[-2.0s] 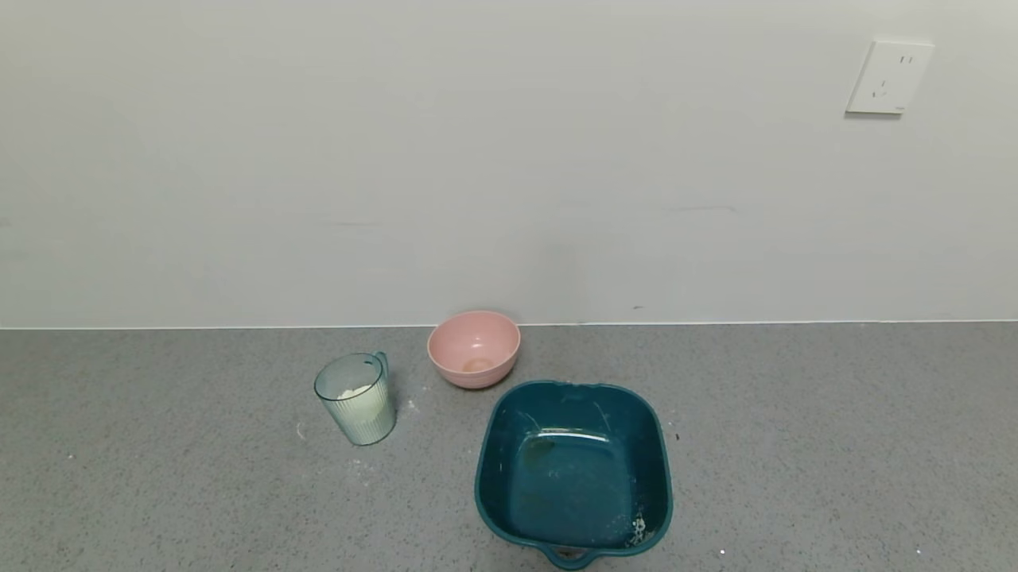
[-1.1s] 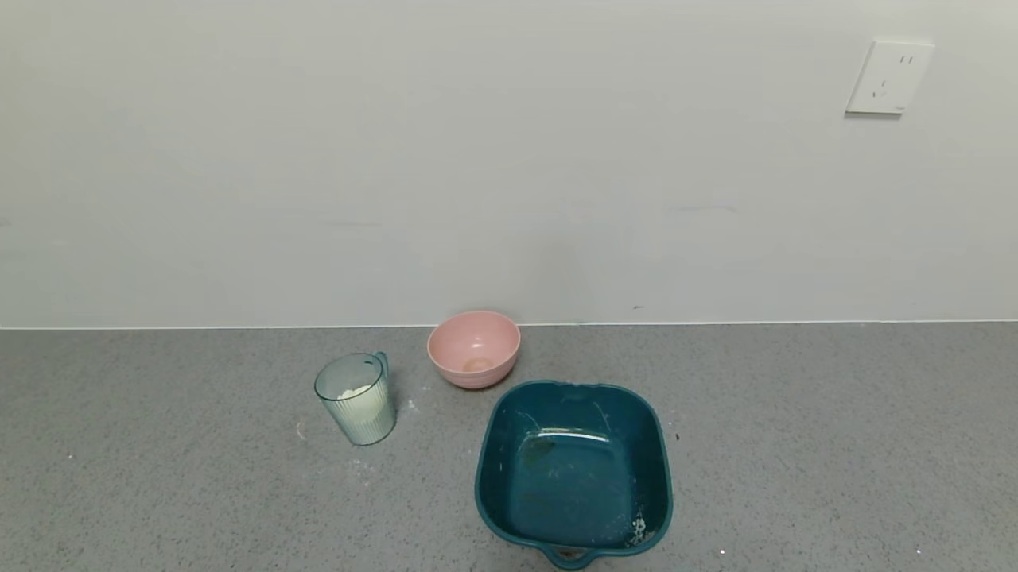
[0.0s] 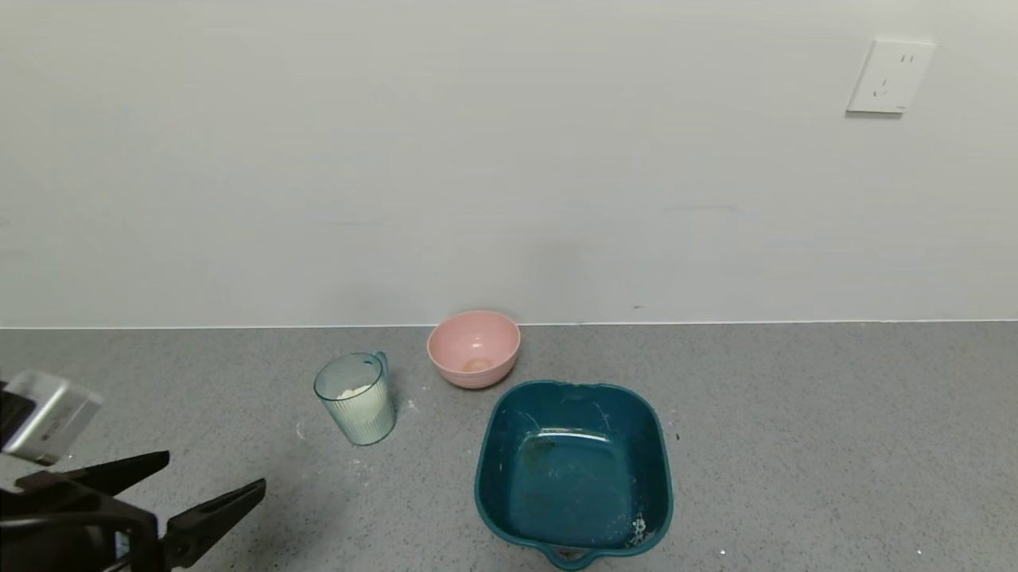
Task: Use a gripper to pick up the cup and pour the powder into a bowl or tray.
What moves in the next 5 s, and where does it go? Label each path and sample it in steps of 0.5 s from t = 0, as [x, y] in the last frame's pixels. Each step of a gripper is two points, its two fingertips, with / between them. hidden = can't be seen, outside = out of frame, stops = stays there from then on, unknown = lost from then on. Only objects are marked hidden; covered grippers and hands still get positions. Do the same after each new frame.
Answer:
clear teal cup of white powder: [356, 399] [356, 399] [356, 399] [356, 399] [356, 399] [359, 395] [358, 392] [359, 386] [367, 372] [389, 358] [410, 344]
robot's left gripper: [164, 455]/[259, 478] [255, 432]/[332, 450] [299, 424]/[367, 439] [320, 401]/[384, 414] [328, 395]/[390, 406] [329, 389]/[391, 399] [338, 389]/[384, 397] [337, 385]/[384, 393] [347, 372]/[397, 383] [358, 351]/[414, 370] [370, 322]/[424, 359]

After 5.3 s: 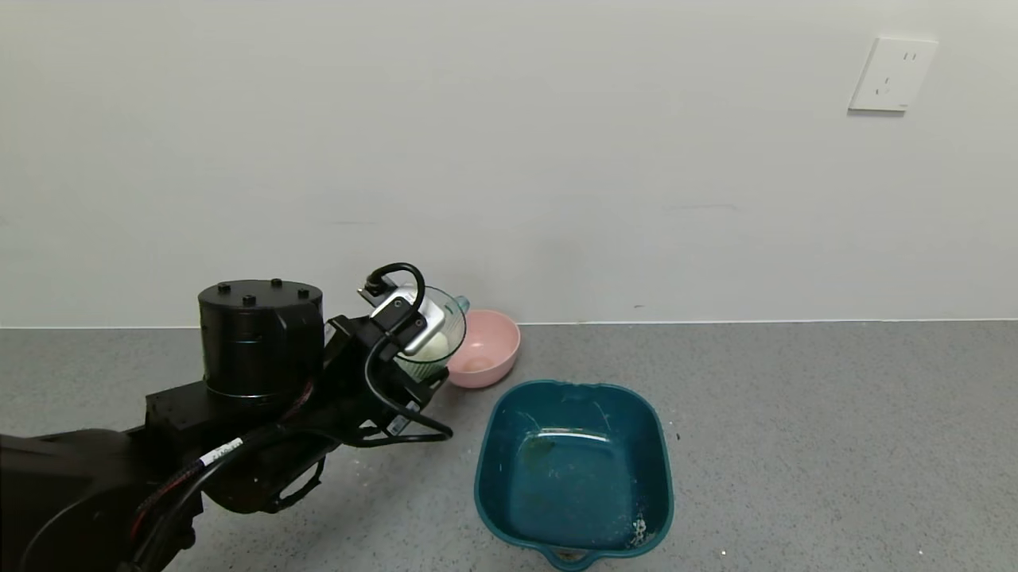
clear teal cup of white powder: [422, 337] [447, 337] [468, 336] [483, 349] [487, 363] [491, 373] [491, 377] [491, 379] [490, 381] [491, 393] [483, 382]
robot's left gripper: [387, 321]/[436, 365] [410, 305]/[445, 362] [444, 294]/[459, 357] [465, 303]/[461, 364] [476, 316]/[460, 374] [496, 336]/[467, 390] [503, 342]/[465, 391] [505, 337]/[470, 386] [503, 345]/[467, 394] [506, 358]/[469, 405] [499, 343]/[467, 394]

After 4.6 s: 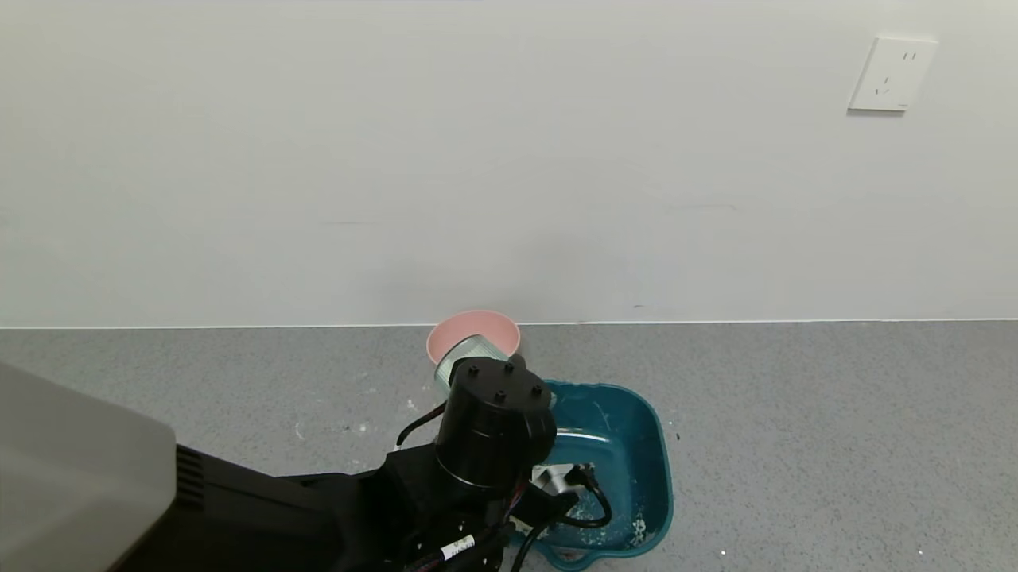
clear teal cup of white powder: [491, 394] [481, 379] [472, 365] [474, 355] [455, 327] [393, 272] [355, 254] [335, 277] [324, 311] [324, 347] [334, 375]
robot's left gripper: [507, 357]/[469, 404] [493, 340]/[465, 393] [475, 327]/[461, 386] [455, 312]/[466, 374] [413, 298]/[452, 354] [334, 268]/[406, 306] [302, 273]/[387, 285] [293, 303]/[374, 298] [284, 339]/[359, 329] [288, 368]/[357, 359] [298, 397]/[362, 387]

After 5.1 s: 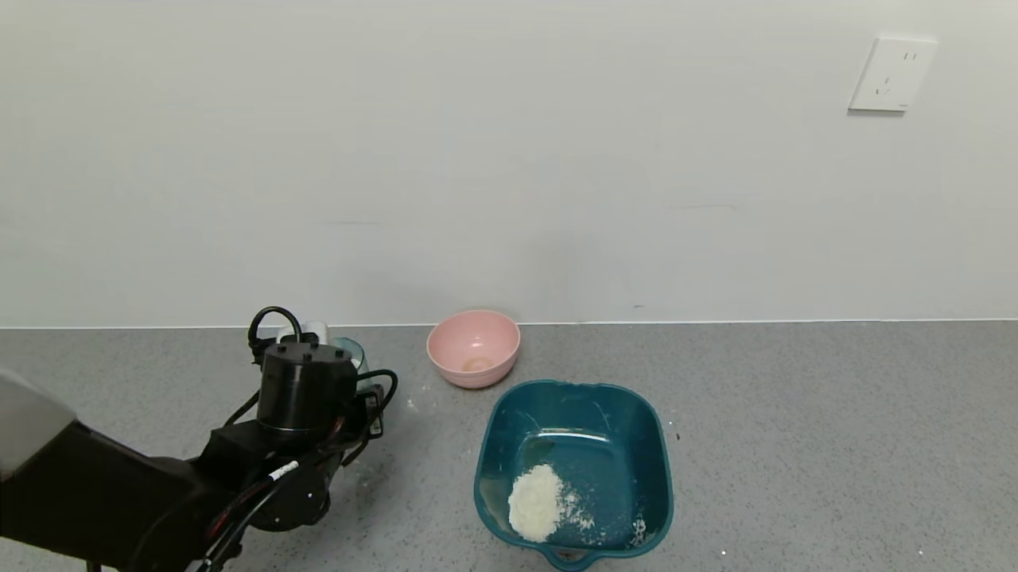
clear teal cup of white powder: [337, 381] [349, 408] [352, 419] stops
robot's left gripper: [304, 399]/[366, 387] [318, 418]/[377, 408] [323, 426]/[380, 417] [324, 428]/[381, 419] [325, 425]/[382, 416] [320, 428]/[387, 417] [315, 429]/[389, 418] [295, 410]/[377, 398] [260, 392]/[356, 381] [217, 395]/[328, 391] [129, 420]/[261, 417]

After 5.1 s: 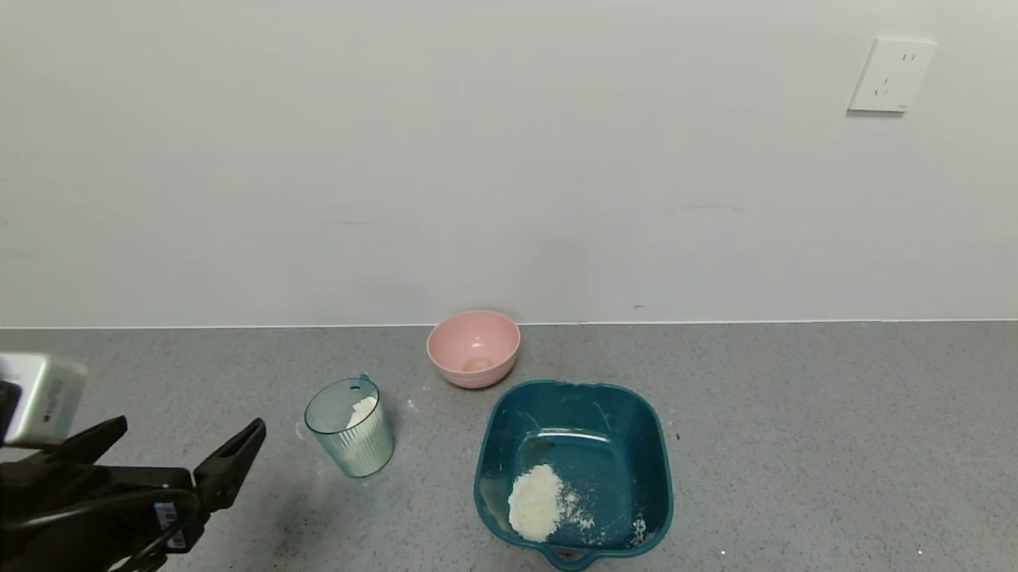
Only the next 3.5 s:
robot's left gripper: [114, 423]/[249, 420] [1, 457]/[152, 449] outside/[110, 502] outside outside outside outside outside

